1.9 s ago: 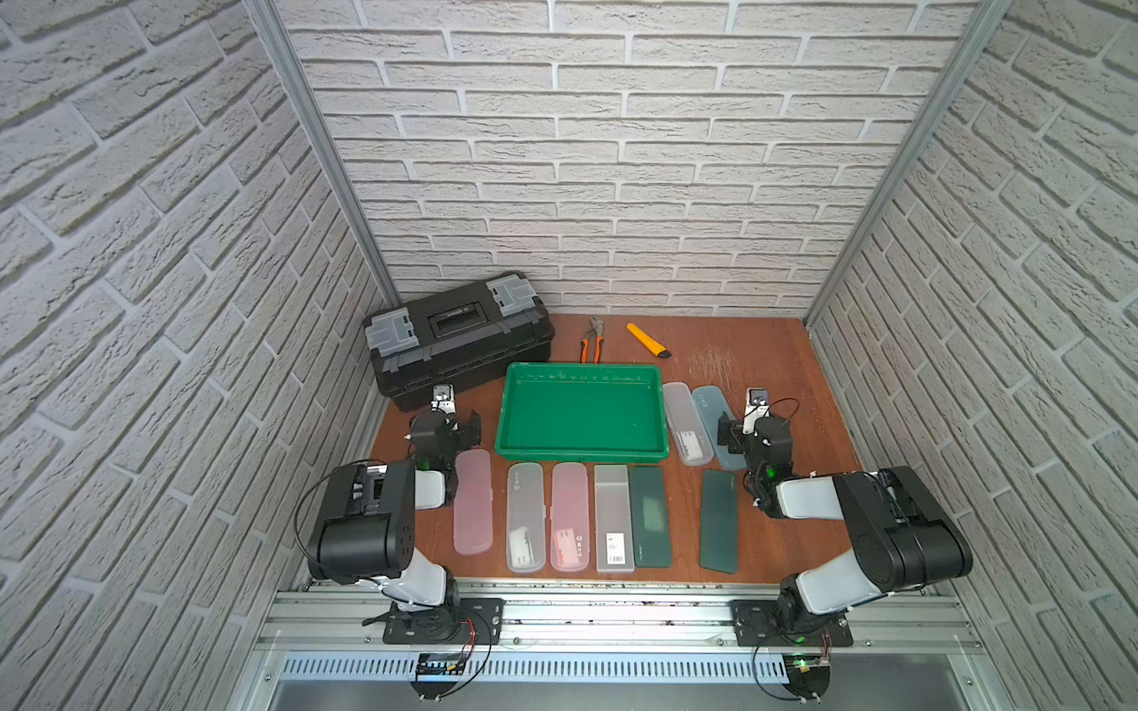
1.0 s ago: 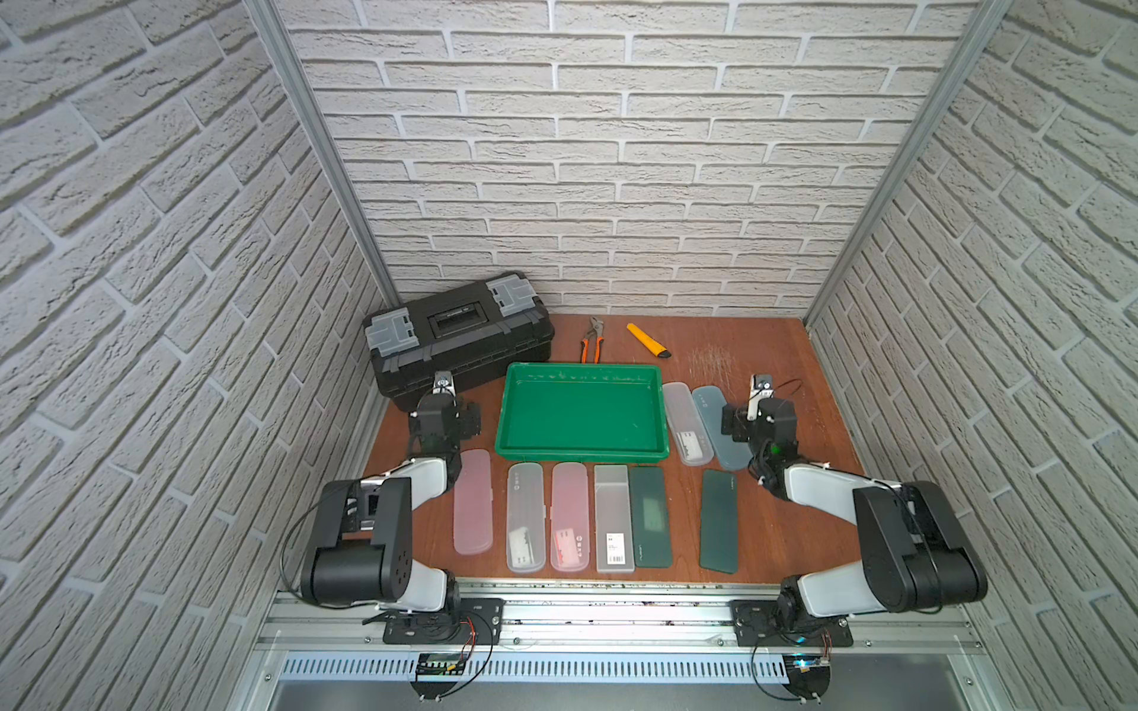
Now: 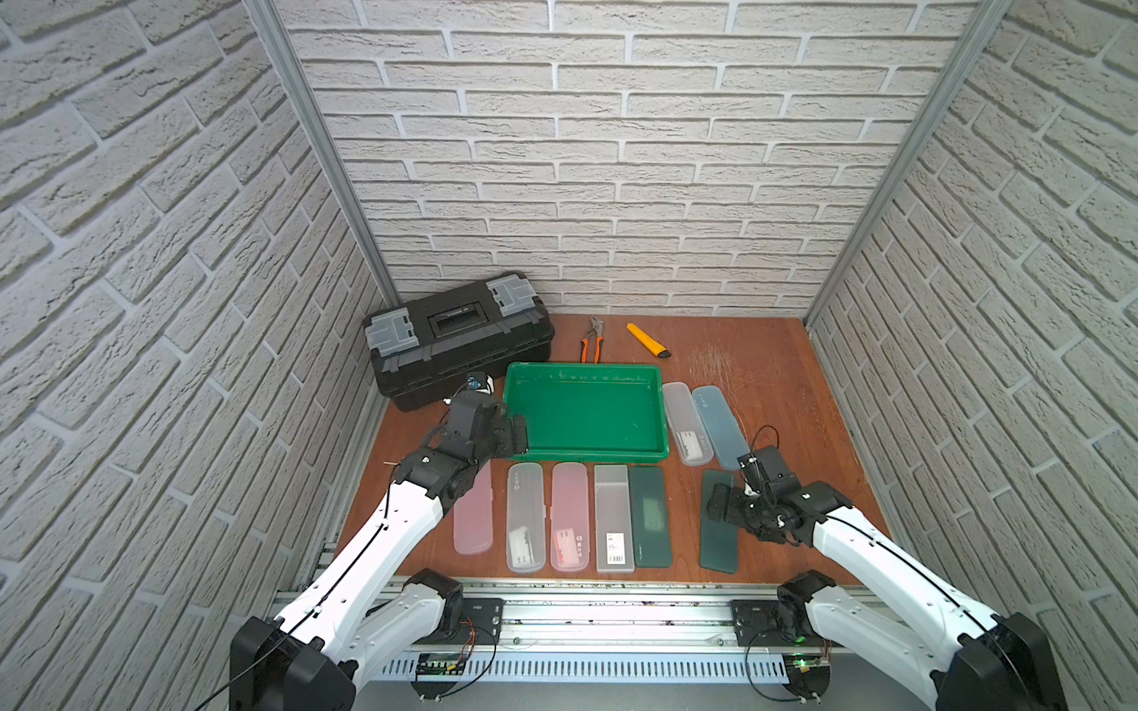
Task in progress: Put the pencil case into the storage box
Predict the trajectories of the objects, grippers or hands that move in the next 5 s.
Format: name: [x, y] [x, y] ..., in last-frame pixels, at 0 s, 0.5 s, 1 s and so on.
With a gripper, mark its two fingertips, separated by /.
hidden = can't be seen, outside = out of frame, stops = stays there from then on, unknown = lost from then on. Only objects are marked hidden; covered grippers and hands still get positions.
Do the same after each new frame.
dark green pencil case: [718, 521] [718, 521] [722, 522] [731, 493] [686, 420] [643, 385] [636, 403] [638, 414] stops
robot's left gripper: [476, 426]/[523, 423] [484, 428]/[530, 425] [490, 429]/[536, 428] [511, 411]/[556, 412] [560, 370]/[597, 383] [561, 377]/[591, 387] [549, 373]/[582, 384] [546, 373]/[581, 383] [540, 373]/[576, 382] [530, 369]/[566, 376] [551, 382]/[588, 396]
robot's right gripper: [707, 508]/[748, 523] [697, 522]/[737, 533] [702, 526]/[733, 534] [715, 502]/[747, 512] [666, 424]/[698, 426] [619, 390]/[649, 389] [615, 408]/[643, 408] [622, 415]/[650, 414] [618, 402]/[652, 400] [615, 408]/[648, 401] [643, 390]/[681, 384]

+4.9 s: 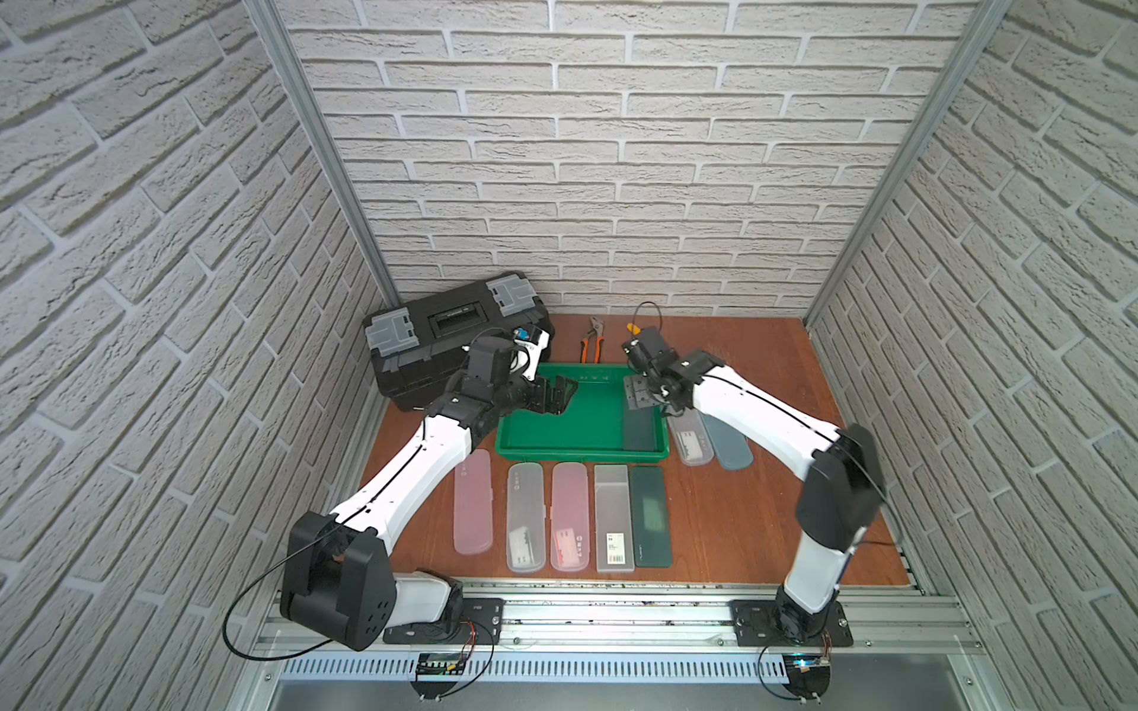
light blue pencil case: [720, 427] [720, 427] [720, 427] [724, 427] [739, 429] [742, 437] [743, 428] [723, 390] [670, 375] [620, 383] [606, 407]
robot's left gripper: [542, 376]/[578, 386] [559, 389]/[595, 403] [556, 388]/[592, 401] [561, 393]/[597, 406] [567, 395]/[603, 410] [566, 396]/[602, 411] [554, 377]/[591, 395] [555, 388]/[586, 404] [537, 383]/[566, 389] [519, 379]/[552, 382] [514, 377]/[547, 379]
robot's right gripper: [635, 392]/[671, 385] [698, 451]/[737, 453] [708, 430]/[743, 437] [706, 429]/[740, 434] [724, 428]/[756, 439] [721, 449]/[756, 457] [723, 453]/[755, 460] [712, 397]/[746, 404] [652, 391]/[683, 398] [600, 397]/[630, 402] [587, 417]/[618, 421]

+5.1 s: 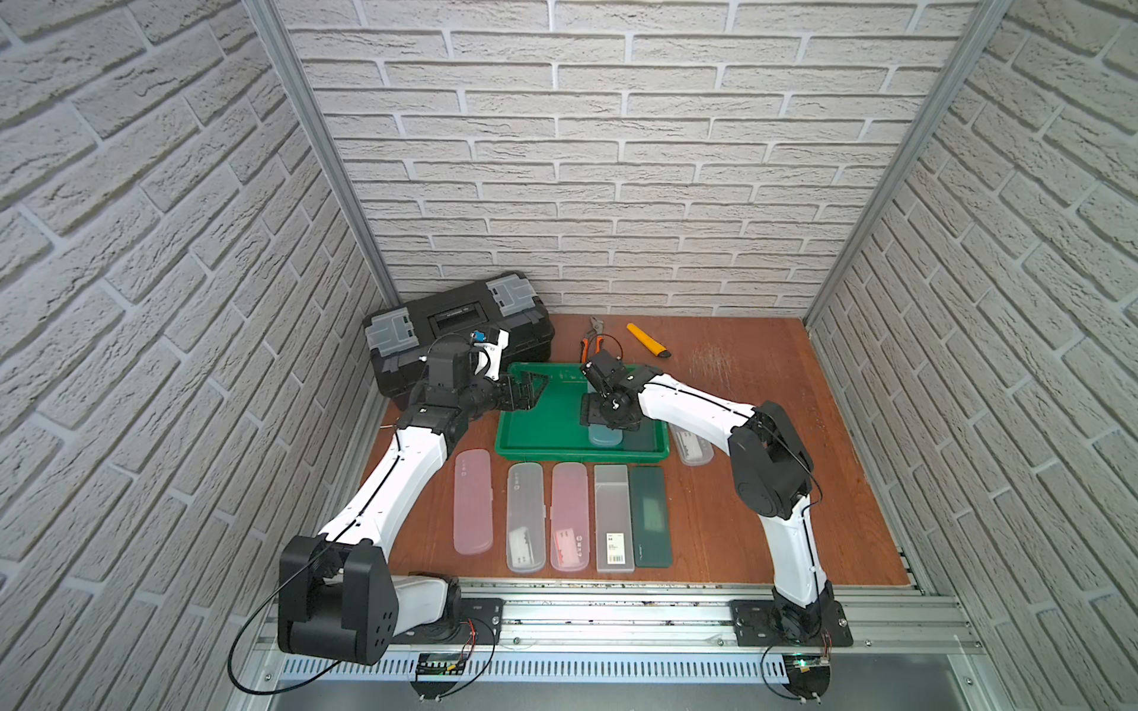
robot's left gripper: [514, 377]/[547, 379] [510, 377]/[545, 379] [507, 377]/[543, 381] [508, 379]/[545, 383] [508, 380]/[545, 384] [507, 380]/[544, 383] [519, 386]/[556, 393] [526, 413]/[566, 418] [520, 465]/[562, 466] [521, 469]/[563, 468] [530, 449]/[573, 451]
robot's right gripper: [585, 417]/[617, 421] [589, 407]/[628, 407] [581, 418]/[619, 411] [594, 430]/[626, 424] [586, 406]/[625, 398] [587, 412]/[623, 402] [598, 401]/[633, 391] [633, 430]/[674, 425] [637, 517]/[674, 515] [644, 527]/[684, 523] [654, 535]/[696, 528]

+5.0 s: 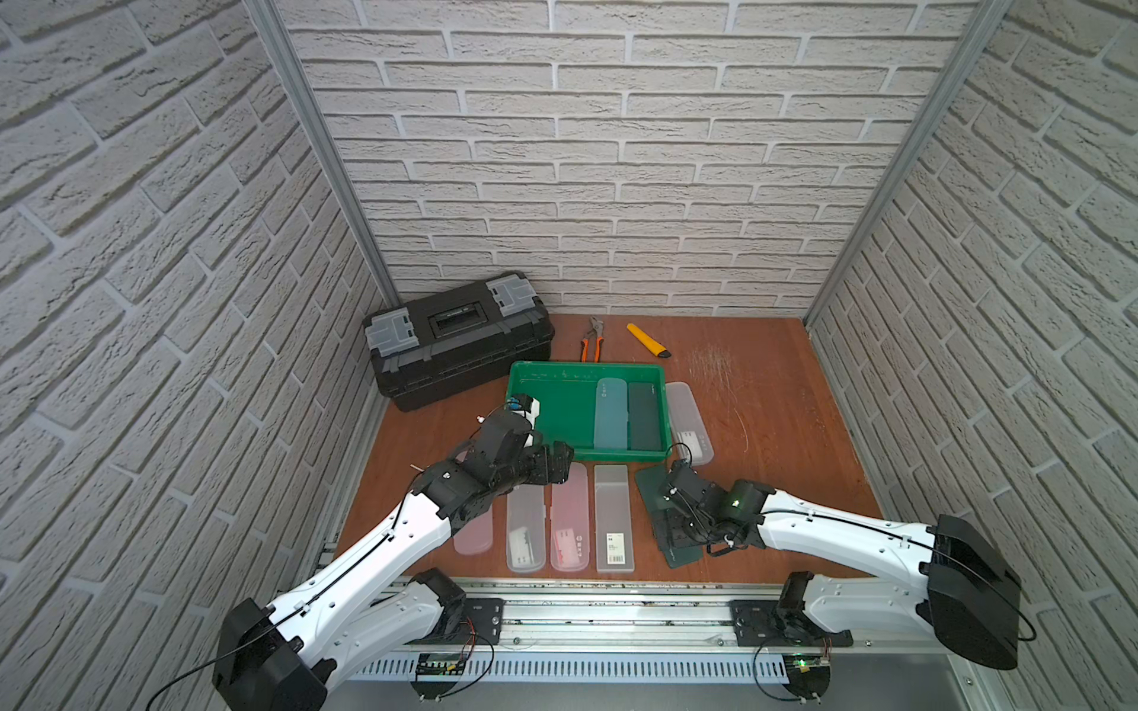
dark green translucent pencil case: [669, 515] [665, 515] [658, 523] [657, 504] [647, 467] [606, 405] [581, 407] [570, 410] stops
robot's left gripper: [530, 451]/[572, 453] [518, 459]/[560, 463] [518, 457]/[561, 460] [514, 410]/[561, 420] [520, 369]/[561, 374] [505, 379]/[542, 378] [501, 377]/[538, 375] [501, 378]/[538, 376] [481, 379]/[520, 374] stops
robot's right gripper: [654, 535]/[696, 528] [654, 546]/[692, 537] [654, 553]/[683, 542] [661, 554]/[690, 541] [641, 502]/[673, 495] [588, 422]/[618, 419] [562, 422]/[590, 424] [563, 423]/[598, 426] [552, 391]/[590, 390] [547, 411]/[584, 405] [550, 418]/[585, 410]

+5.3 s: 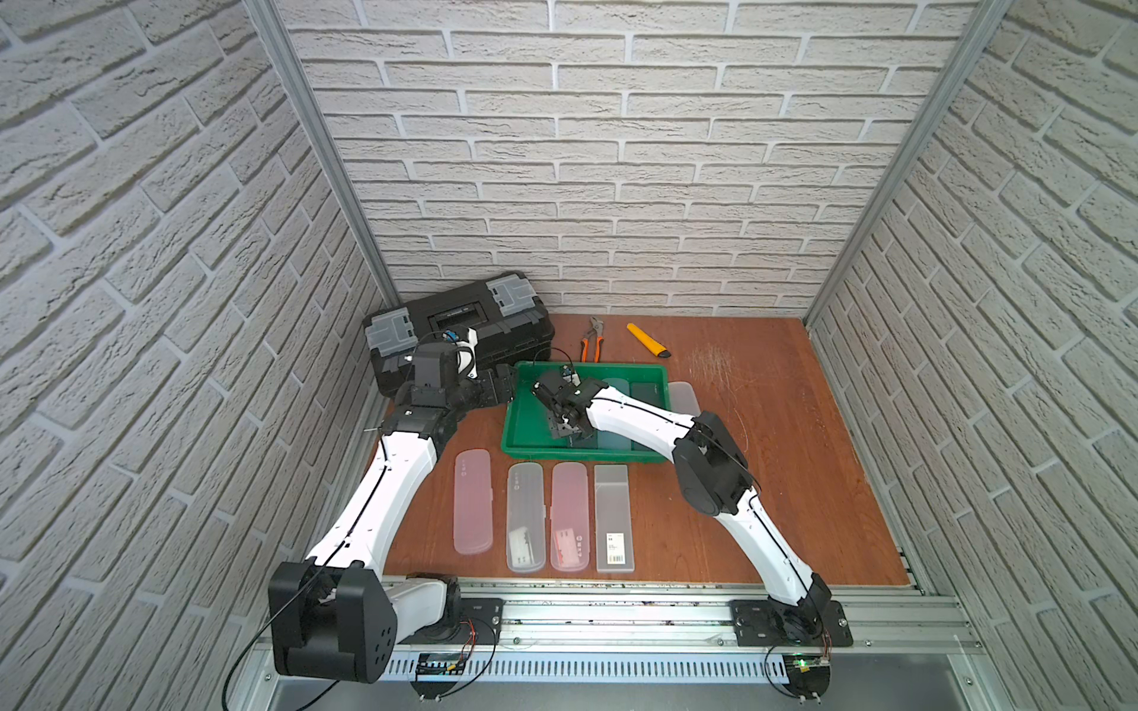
robot's left gripper: [476, 378]/[517, 373] [477, 378]/[517, 373] [478, 379]/[518, 373] [480, 381]/[519, 376] [518, 387]/[554, 387] [552, 395]/[586, 403] stops
robot's right gripper: [564, 421]/[600, 412] [558, 395]/[595, 388] [568, 401]/[603, 394] [570, 398]/[605, 392] [605, 364]/[646, 362] [703, 423]/[744, 430] [683, 441]/[718, 447] [678, 439]/[711, 444] [695, 441]/[729, 449] [689, 453]/[725, 455] [690, 453]/[721, 454]

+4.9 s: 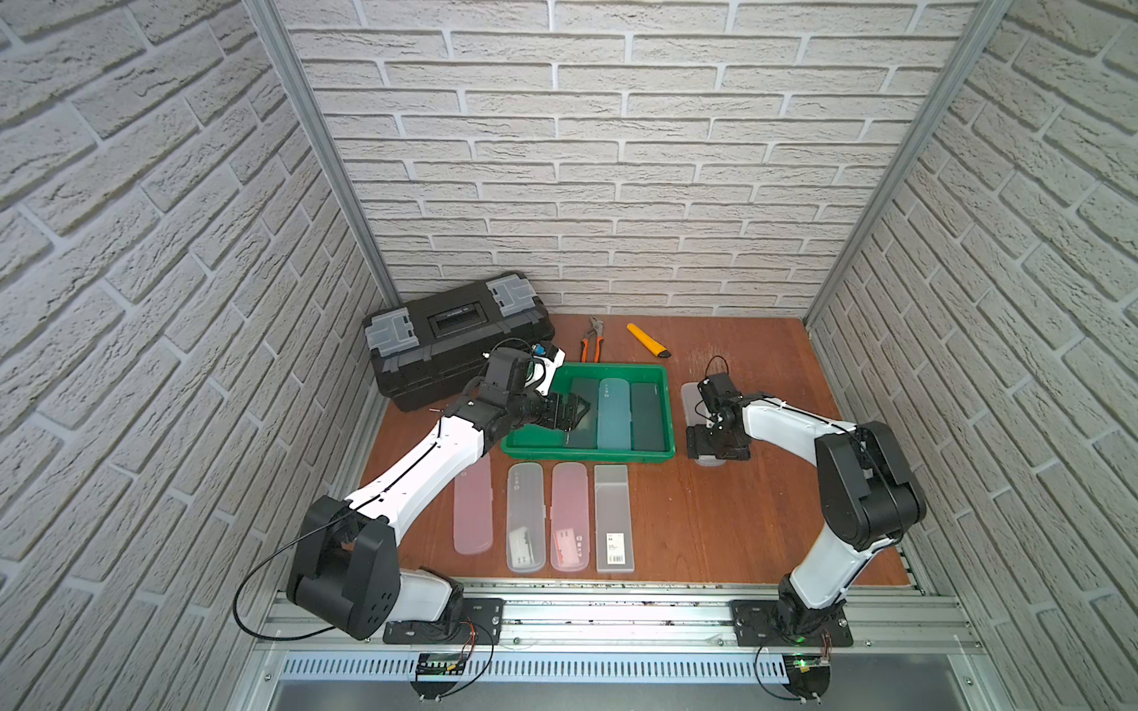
clear frosted pencil case: [702, 425] [709, 421] [706, 379] [627, 377] [582, 389] [563, 398] [553, 405] [547, 411] stops
robot's left gripper: [554, 397]/[590, 407] [540, 395]/[579, 406] [500, 395]/[542, 399] [490, 397]/[530, 397] [495, 402]/[532, 401] [503, 395]/[536, 394] [501, 397]/[534, 394] [498, 397]/[532, 394] [485, 398]/[521, 393] [492, 422]/[532, 417] [505, 459]/[548, 455]
robot's right gripper: [690, 453]/[723, 454] [697, 450]/[729, 452] [694, 413]/[728, 417] [616, 410]/[648, 411] [568, 419]/[598, 424] [545, 427]/[574, 433] [536, 427]/[570, 434] [547, 400]/[576, 401] [564, 415]/[596, 412] [613, 446]/[652, 441] [599, 517]/[636, 508]

